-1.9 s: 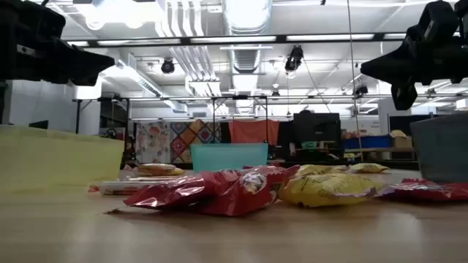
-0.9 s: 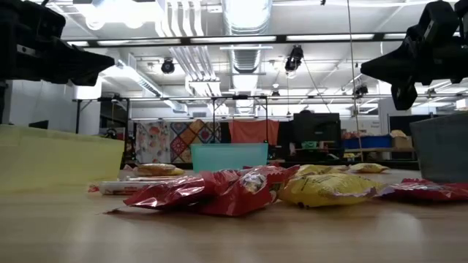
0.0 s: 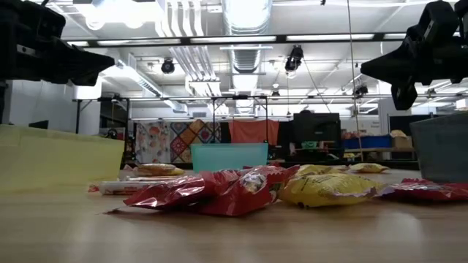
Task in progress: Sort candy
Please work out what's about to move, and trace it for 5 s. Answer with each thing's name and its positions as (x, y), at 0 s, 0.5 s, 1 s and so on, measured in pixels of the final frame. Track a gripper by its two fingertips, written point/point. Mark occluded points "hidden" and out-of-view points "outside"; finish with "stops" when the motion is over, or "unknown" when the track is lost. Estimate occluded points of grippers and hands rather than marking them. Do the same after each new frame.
robot's left gripper: (111, 63)/(111, 63) (111, 63)/(111, 63) (111, 63)/(111, 63) (110, 34)/(110, 34) outside (129, 38)/(129, 38) (151, 77)/(151, 77) (165, 98)/(164, 98) (174, 135)/(170, 141) (170, 159)/(168, 165) (167, 171)/(166, 174)
robot's right gripper: (361, 78)/(361, 80) (361, 78)/(361, 80) (361, 78)/(361, 80) (361, 78)/(361, 80) (358, 69)/(358, 71) (358, 74)/(358, 76) (358, 77)/(358, 79) (359, 83)/(359, 85) stops

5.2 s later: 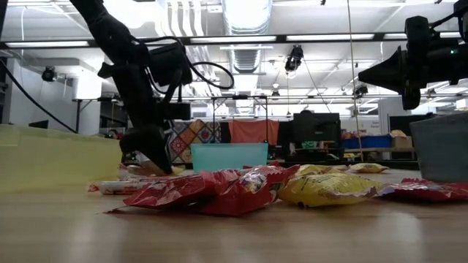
yellow candy packet: (158, 169) (125, 135) (93, 102) (67, 75) hidden hidden hidden hidden hidden hidden hidden
wrapped candy roll: (143, 173) (143, 173) (143, 173) (143, 173) (143, 173) (143, 173) (143, 173) (143, 173) (142, 173) (146, 168) (200, 128)
robot's left gripper: (167, 171)/(167, 171) (185, 136)/(185, 136) (164, 65)/(164, 65) (63, 88)/(63, 88) (35, 134)/(35, 134) (83, 115)/(82, 113) (157, 117)/(156, 117) (152, 155)/(152, 159) (150, 169)/(149, 173) (150, 172)/(150, 172) (228, 106)/(228, 106)
robot's right gripper: (359, 86)/(359, 88) (359, 87)/(359, 88) (358, 83)/(358, 85) (355, 75)/(355, 77) (338, 64)/(338, 66) (324, 69)/(324, 70) (321, 75)/(322, 76) stops

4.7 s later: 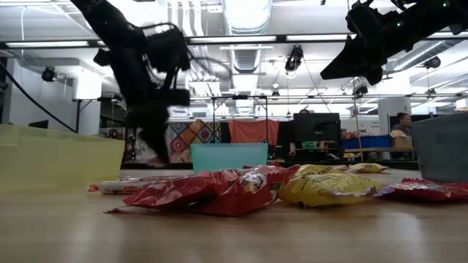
wrapped candy roll: (154, 159) (231, 107) hidden hidden hidden hidden hidden hidden hidden hidden hidden
robot's left gripper: (169, 159)/(169, 159) (234, 106)/(234, 106) (233, 134)/(234, 134) (231, 120)/(235, 120) (212, 78)/(213, 75) (158, 71)/(157, 66) (136, 68)/(134, 63) (134, 69)/(133, 65) (141, 77)/(140, 74) (143, 86)/(143, 82) (146, 82)/(146, 78)
robot's right gripper: (321, 75)/(322, 76) (321, 75)/(322, 76) (321, 75)/(322, 76) (321, 74)/(321, 75) (304, 71)/(305, 73) (291, 102)/(292, 103) (284, 136)/(285, 137) (267, 172)/(273, 171) (268, 180)/(269, 180) (259, 156)/(260, 156) (272, 159)/(272, 158)

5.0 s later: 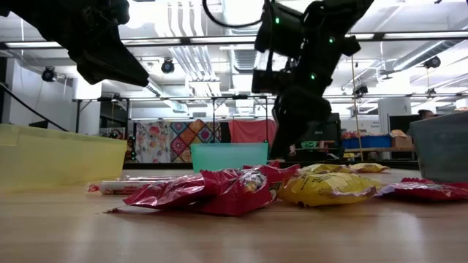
wrapped candy roll: hidden hidden hidden (197, 172) (195, 172) (192, 172) (191, 172) (189, 172) (195, 146) (220, 115) hidden
robot's left gripper: (146, 82)/(146, 78) (147, 82)/(148, 78) (147, 82)/(148, 78) (147, 81)/(147, 77) (147, 81)/(147, 77) (141, 74)/(141, 70) (134, 64)/(134, 61) (134, 68)/(134, 65) stops
robot's right gripper: (272, 159)/(272, 158) (266, 176)/(266, 172) (261, 182)/(261, 182) (231, 121)/(231, 121) (225, 115)/(225, 115) (199, 133)/(199, 133) (192, 165)/(199, 163) (195, 178)/(196, 178) (194, 142)/(194, 142) (233, 104)/(233, 104) (241, 141)/(243, 141)

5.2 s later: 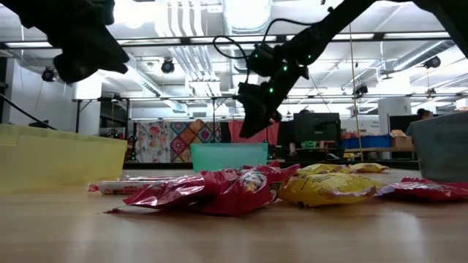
red candy packet: (228, 178) (228, 178) (228, 178) (228, 178) (228, 178) (228, 178) (228, 178) (228, 178) (220, 173) (225, 167) (287, 109)
robot's left gripper: (124, 69)/(125, 61) (54, 21)/(52, 3) outside outside (8, 0)/outside (67, 29)/(52, 21) (90, 78)/(79, 76) (113, 64)/(107, 63) (122, 58)/(118, 57) (122, 65)/(119, 64) (126, 68)/(123, 67)
robot's right gripper: (242, 134)/(247, 134) (247, 95)/(250, 99) (247, 75)/(248, 81) (304, 91)/(303, 98) (358, 75)/(349, 86) (314, 104)/(315, 110) (251, 124)/(261, 131) (228, 160)/(240, 163) (227, 195)/(236, 195) (232, 176)/(232, 176) (293, 101)/(293, 101)

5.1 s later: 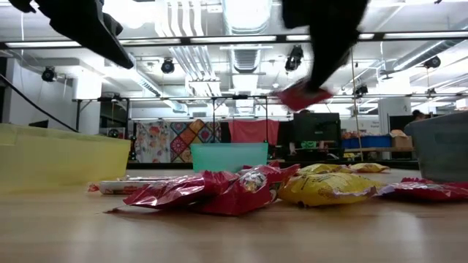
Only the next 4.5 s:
red candy packet: (302, 95) (445, 74) hidden hidden hidden hidden hidden hidden hidden hidden
robot's left gripper: (130, 65)/(127, 63) (146, 53)/(144, 50) (146, 61)/(144, 58) (146, 86)/(142, 83) (159, 142)/(153, 144) (161, 168)/(156, 173) (166, 168)/(162, 172) (163, 183)/(159, 188) (160, 185)/(159, 186) (160, 176)/(157, 178)
robot's right gripper: (317, 88)/(317, 88) outside outside outside (418, 76)/(418, 84) (411, 75)/(411, 83) (407, 75)/(407, 82) (403, 75)/(403, 82) (402, 76)/(402, 83) (401, 80)/(402, 87)

